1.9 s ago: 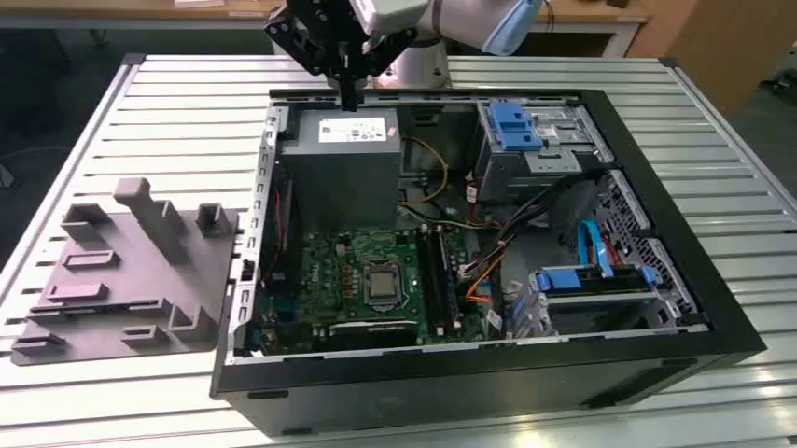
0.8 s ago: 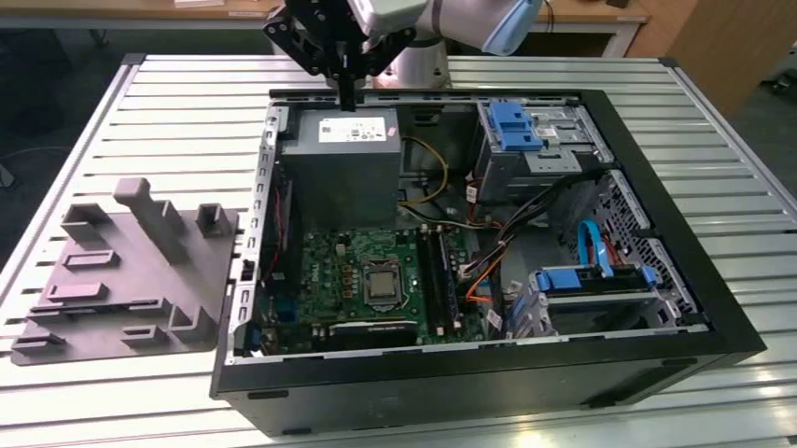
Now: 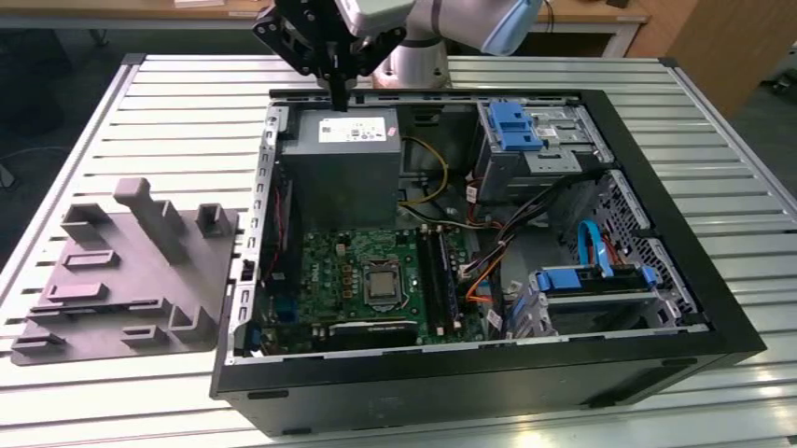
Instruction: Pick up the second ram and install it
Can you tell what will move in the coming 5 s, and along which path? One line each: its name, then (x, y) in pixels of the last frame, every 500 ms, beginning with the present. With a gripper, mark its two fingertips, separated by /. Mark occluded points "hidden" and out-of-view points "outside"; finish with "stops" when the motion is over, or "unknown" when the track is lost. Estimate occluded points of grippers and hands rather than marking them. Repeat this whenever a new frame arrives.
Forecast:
gripper: (342, 115)/(342, 115) (334, 115)/(334, 115) (326, 116)/(326, 116) (318, 116)/(317, 116) (311, 116)/(311, 116) (303, 117)/(303, 117) (295, 117)/(295, 117) (286, 117)/(286, 117) (277, 118)/(277, 118) (268, 118)/(268, 118) (258, 118)/(258, 118)

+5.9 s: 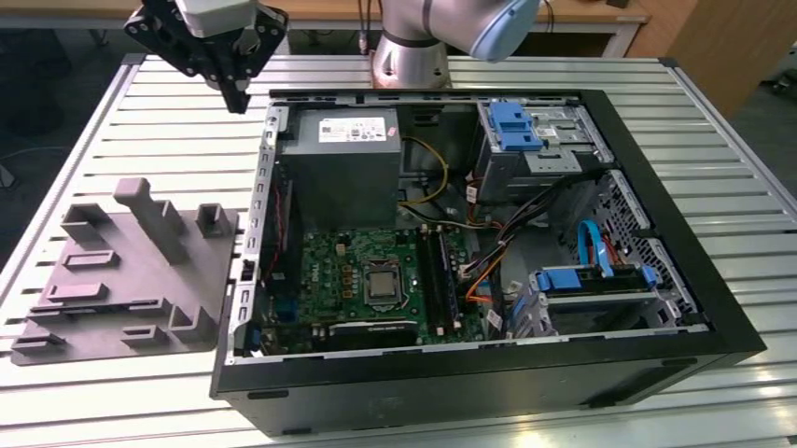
gripper: (242, 119)/(242, 119) (233, 119)/(233, 119) (225, 120)/(224, 120) (217, 120)/(217, 120) (208, 120)/(208, 120) (201, 120)/(201, 120) (195, 121)/(194, 121) (184, 121)/(184, 121) (169, 122)/(168, 122) (153, 123)/(153, 123) (136, 124)/(136, 124)

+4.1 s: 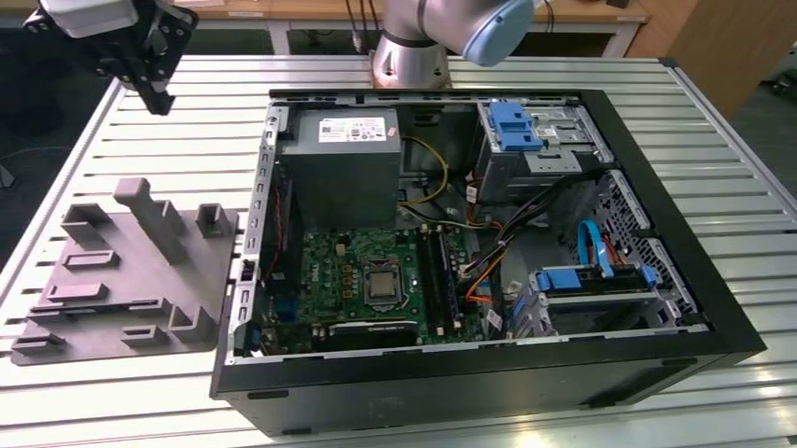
gripper: (166, 122)/(166, 122) (149, 123)/(149, 123) (133, 124)/(133, 124) (117, 125)/(117, 125) (107, 127)/(107, 127) (101, 132)/(101, 132) (93, 139)/(93, 139) (86, 146)/(86, 146) (84, 149)/(84, 149) (82, 151)/(82, 151) (77, 163)/(77, 163)

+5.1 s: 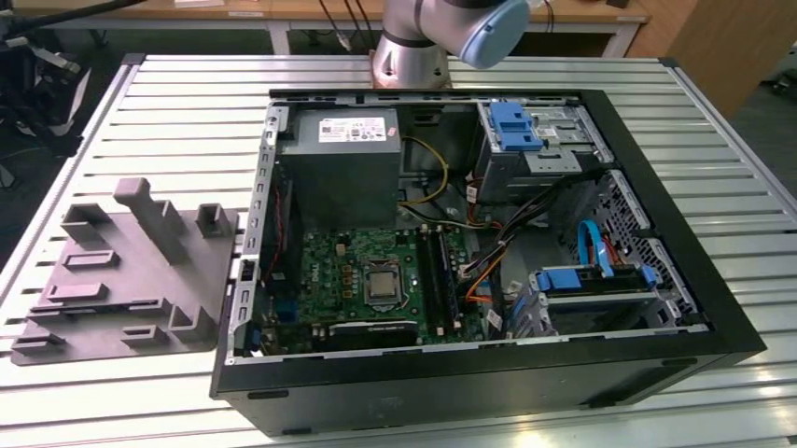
gripper: (76, 165)/(76, 165) (71, 178)/(71, 178) (68, 188)/(68, 188) (66, 198)/(66, 198) (64, 208)/(64, 208) (64, 219)/(63, 219) (62, 227)/(62, 227) (60, 236)/(60, 236) (59, 244)/(59, 244) stops

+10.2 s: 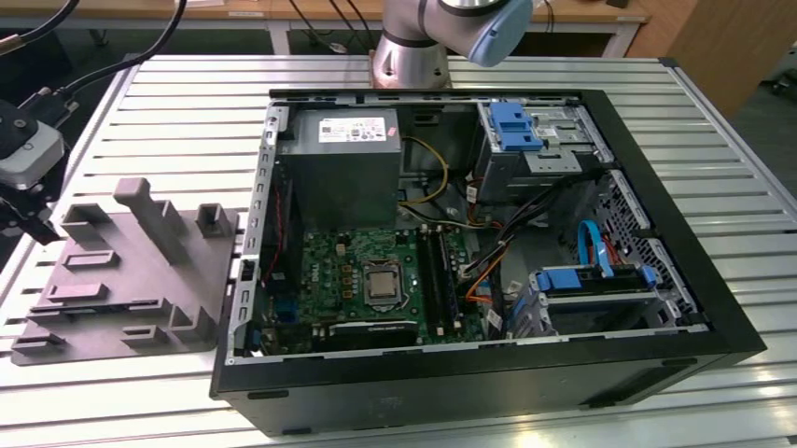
gripper: (57, 250)/(56, 250) (56, 251)/(56, 251) (56, 252)/(56, 252) (56, 253)/(56, 253) (56, 254)/(56, 255) (56, 256)/(56, 256) (56, 257)/(56, 257) (57, 259)/(57, 259) (58, 261)/(58, 261) (60, 264)/(60, 264) (59, 271)/(59, 271)

